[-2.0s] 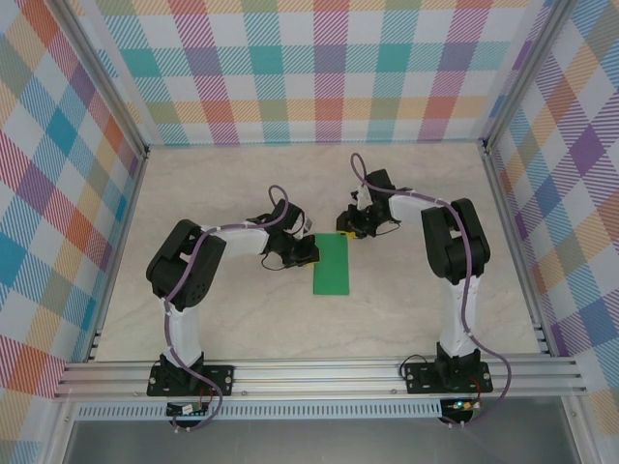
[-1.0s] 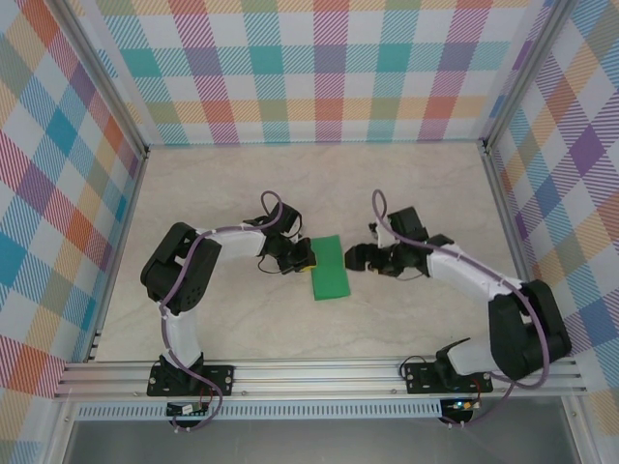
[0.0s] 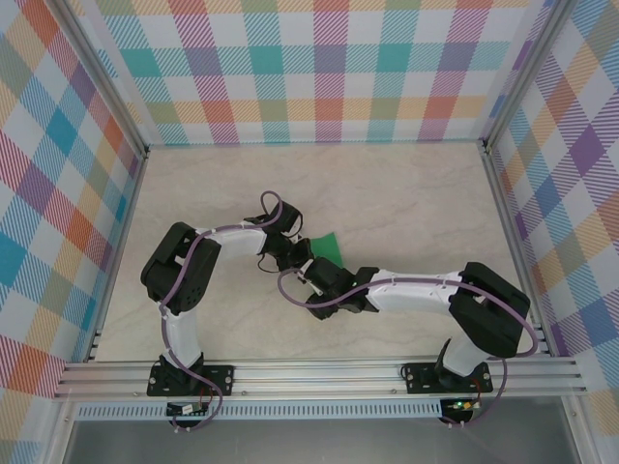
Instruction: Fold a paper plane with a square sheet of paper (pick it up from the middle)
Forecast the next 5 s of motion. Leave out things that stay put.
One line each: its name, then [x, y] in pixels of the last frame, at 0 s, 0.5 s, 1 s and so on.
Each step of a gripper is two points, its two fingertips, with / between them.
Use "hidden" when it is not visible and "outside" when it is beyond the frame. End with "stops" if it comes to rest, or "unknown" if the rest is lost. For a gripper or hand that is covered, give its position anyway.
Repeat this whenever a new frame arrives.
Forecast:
robot's left gripper: [314, 268]/[314, 268] [314, 268]/[314, 268] [311, 269]/[316, 266] [295, 259]/[308, 253] [307, 270]/[318, 265] [311, 269]/[322, 265] [317, 274]/[326, 271] [318, 276]/[326, 273] [324, 272]/[329, 270] [331, 266]/[333, 266] [331, 270]/[333, 269]
robot's right gripper: [314, 304]/[326, 290] [314, 295]/[321, 287] [318, 290]/[319, 289] [331, 279]/[332, 278] [338, 270]/[340, 270] [336, 268]/[338, 268] [335, 265]/[336, 265] [338, 266]/[340, 266] stops

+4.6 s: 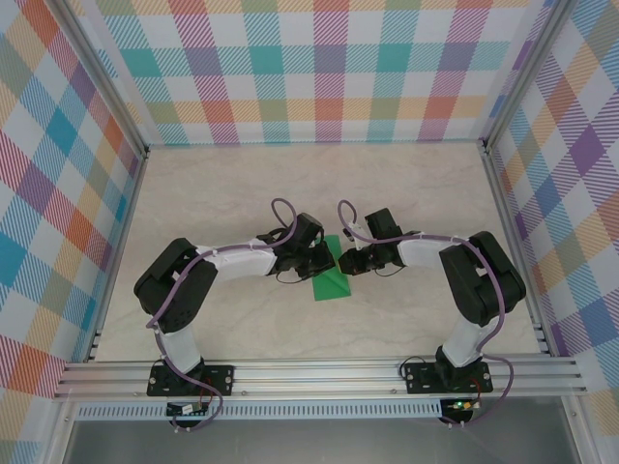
robot's right gripper: [339, 267]/[341, 267] [339, 267]/[341, 267] [339, 267]/[341, 267] [339, 267]/[345, 265] [338, 275]/[340, 275] [337, 288]/[340, 289] [341, 289]/[344, 289] stops

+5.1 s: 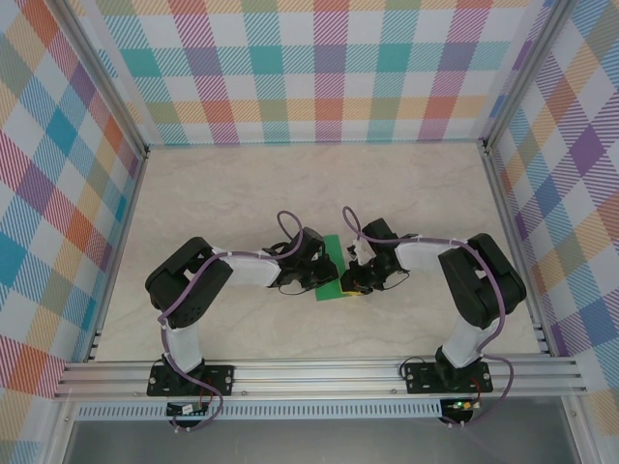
robot's left gripper: [334, 278]/[336, 277] [334, 278]/[336, 277] [334, 278]/[336, 277] [334, 278]/[336, 277] [333, 277]/[336, 276] [327, 272]/[330, 270] [327, 272]/[330, 270] [326, 271]/[330, 270] [325, 270]/[328, 268] [320, 266]/[323, 264] [312, 261]/[315, 260]

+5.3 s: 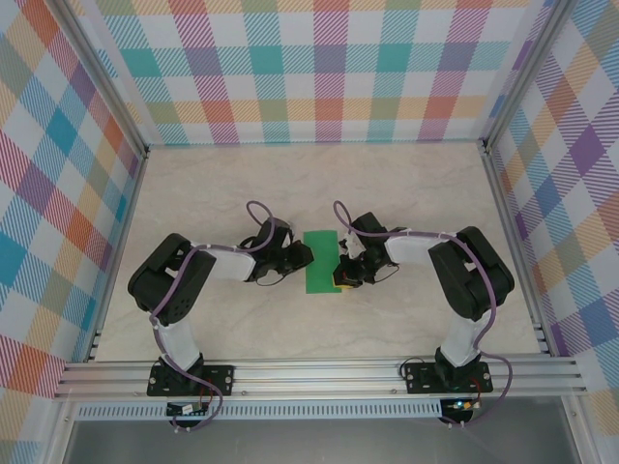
robot's left gripper: [309, 259]/[311, 257] [304, 251]/[307, 249] [320, 270]/[322, 269] stops
robot's right gripper: [335, 287]/[335, 287] [335, 287]/[335, 287] [335, 286]/[335, 286] [327, 279]/[328, 279] [325, 279]/[326, 280] [328, 282]/[329, 282] [336, 286]/[337, 287] [340, 291]/[342, 291] [334, 288]/[337, 289] [338, 282]/[345, 284] [332, 265]/[342, 269]

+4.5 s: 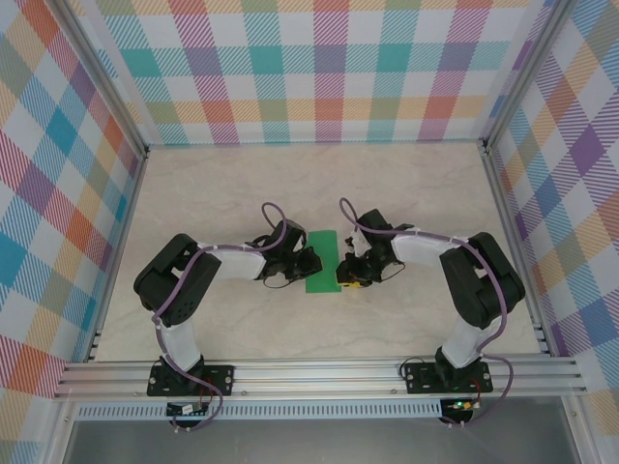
green folded paper: [322, 262] [322, 262] [326, 260] [347, 249] [367, 239] [368, 246] [355, 263] [345, 277] stops
robot's left gripper: [318, 269]/[320, 268] [318, 269]/[320, 268] [318, 269]/[320, 268] [316, 265]/[322, 262] [278, 254]/[293, 247] [237, 283]/[258, 273] [231, 292]/[254, 282] [272, 286]/[286, 281] [325, 269]/[332, 268] [334, 275]/[339, 274] [334, 275]/[339, 273]
robot's right gripper: [338, 283]/[345, 284] [332, 265]/[342, 269] [329, 268]/[337, 271] [330, 271]/[333, 272] [353, 260]/[354, 260] [389, 270]/[391, 270] [338, 288]/[344, 286] [341, 272]/[356, 274] [361, 285]/[373, 291] [359, 283]/[370, 289] [357, 286]/[368, 291]

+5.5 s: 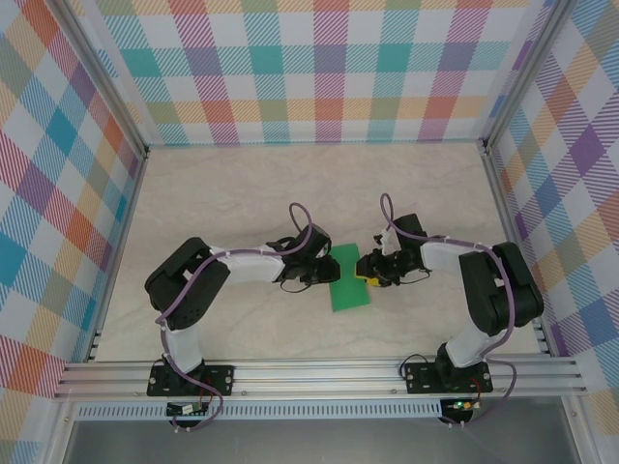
robot's left gripper: [331, 277]/[338, 276] [328, 284]/[345, 288] [355, 304]/[374, 320] [353, 294]/[369, 309] [357, 297]/[358, 298] [340, 301]/[340, 301] [338, 296]/[338, 296] [336, 293]/[336, 293] [332, 289]/[332, 289] [331, 287]/[331, 287] [327, 287]/[327, 287]
robot's right gripper: [354, 275]/[361, 279] [354, 274]/[356, 275] [354, 275]/[356, 277] [353, 275]/[355, 277] [353, 275]/[356, 278] [360, 270]/[368, 275] [353, 258]/[356, 259] [346, 266]/[348, 267] stops

